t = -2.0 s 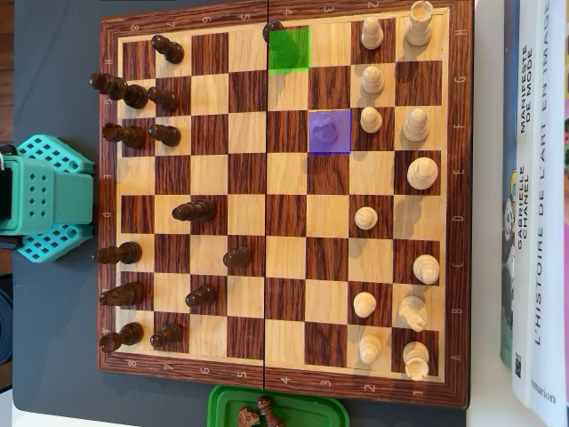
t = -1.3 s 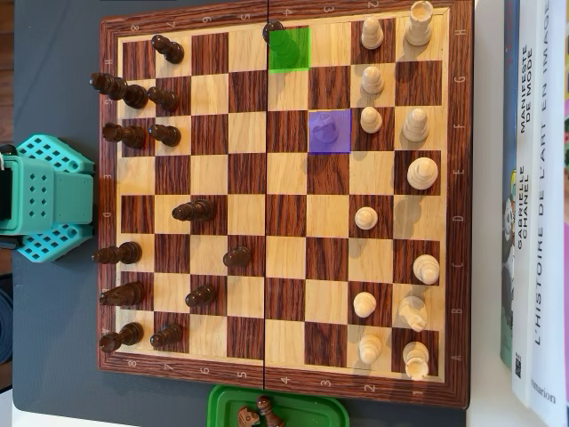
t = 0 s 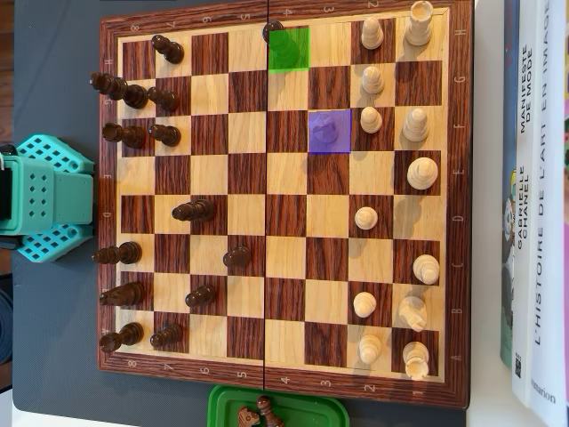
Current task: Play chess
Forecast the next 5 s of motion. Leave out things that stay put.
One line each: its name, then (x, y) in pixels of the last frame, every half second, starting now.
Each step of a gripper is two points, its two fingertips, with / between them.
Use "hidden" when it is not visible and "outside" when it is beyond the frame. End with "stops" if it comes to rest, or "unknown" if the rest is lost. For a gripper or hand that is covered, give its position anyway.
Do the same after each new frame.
gripper: outside outside outside outside (123, 127)/(125, 167) (138, 90)/(145, 118) (185, 32)/(196, 56) (204, 29)/(214, 50) (246, 28)/(256, 48) (249, 15)/(259, 35) (245, 7)/(256, 26)

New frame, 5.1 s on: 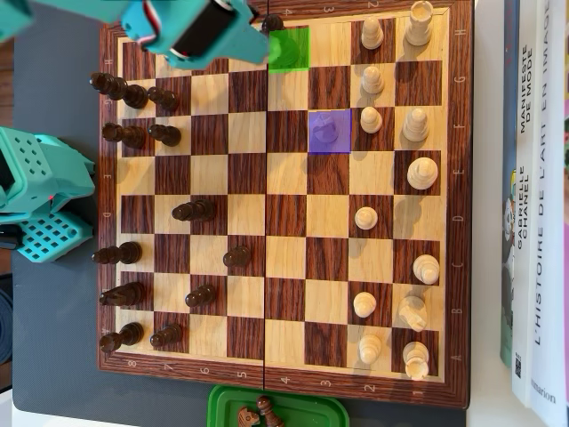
dark brown chess queen: (280, 38) (280, 40) (280, 41) (280, 41) (280, 41) (282, 39) (281, 40) (280, 38) (258, 70) (223, 125) (203, 206)
gripper: (246, 13)/(257, 32) (254, 19)/(265, 37) (256, 23)/(266, 41) (255, 19)/(265, 38) (256, 19)/(266, 37) (266, 10)/(276, 29) (266, 19)/(276, 37) (265, 19)/(268, 24) (255, 20)/(257, 25) (208, 51)/(211, 56) (191, 200)/(190, 206)

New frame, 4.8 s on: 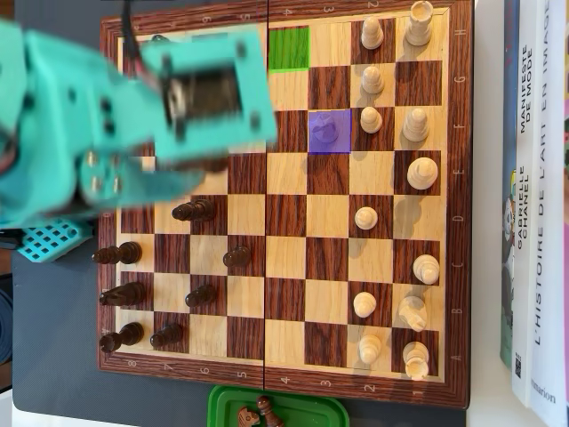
dark brown chess queen: (201, 158) (206, 277) (227, 350) (248, 378) (270, 405) (281, 415) stops
gripper: (189, 139)/(190, 146) (193, 275)/(192, 280) (238, 358)/(236, 363) (275, 407)/(274, 412) (279, 418)/(277, 423) (280, 418)/outside outside (233, 312)/(231, 335) (221, 136)/(226, 156) (267, 112)/(273, 129) (300, 113)/(306, 130)

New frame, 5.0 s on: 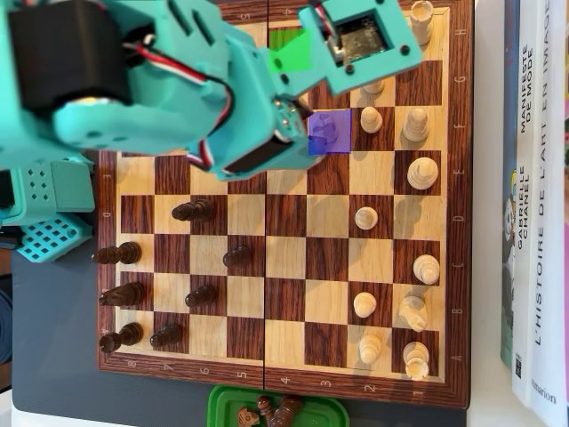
white chess knight: (325, 127) (325, 127) (325, 127) (325, 127) (325, 127) (325, 127) (325, 125) (320, 123) (296, 106) (266, 67) (270, 54)
gripper: (300, 113)/(306, 130) (305, 107)/(311, 124) (301, 106)/(307, 122) (310, 105)/(316, 121) (314, 108)/(320, 124) (315, 111)/(317, 119) (314, 111)/(314, 111) (314, 111)/(314, 111) (291, 107)/(291, 107) (247, 44)/(247, 44) (259, 21)/(259, 21)

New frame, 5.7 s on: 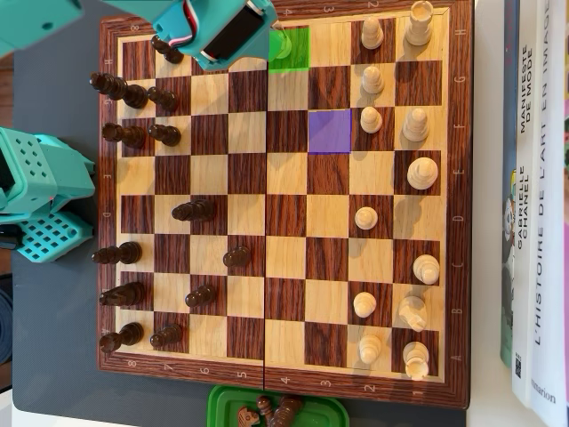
gripper: (261, 22)/(261, 22) (268, 14)/(268, 14) (269, 15)/(274, 24) (269, 15)/(279, 31) (262, 10)/(275, 32) outside (207, 45)/(217, 82) (151, 189)/(149, 232) outside outside outside

